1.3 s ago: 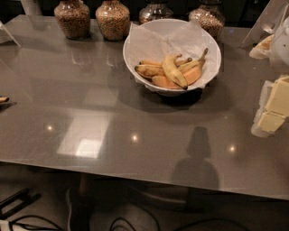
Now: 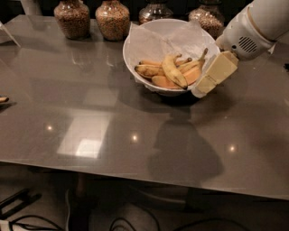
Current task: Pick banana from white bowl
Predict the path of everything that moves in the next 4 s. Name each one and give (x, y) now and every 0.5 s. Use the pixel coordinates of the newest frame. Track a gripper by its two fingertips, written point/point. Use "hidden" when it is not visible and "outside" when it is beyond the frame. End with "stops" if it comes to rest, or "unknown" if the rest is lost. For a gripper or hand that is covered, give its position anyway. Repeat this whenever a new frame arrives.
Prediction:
robot gripper: (199, 96)/(194, 92) (187, 94)/(183, 89) (158, 85)/(157, 78) (144, 77)/(155, 68) (149, 74)/(168, 64) (156, 75)/(176, 64) (162, 78)/(182, 67) (166, 78)/(181, 69) (169, 76)/(180, 68)

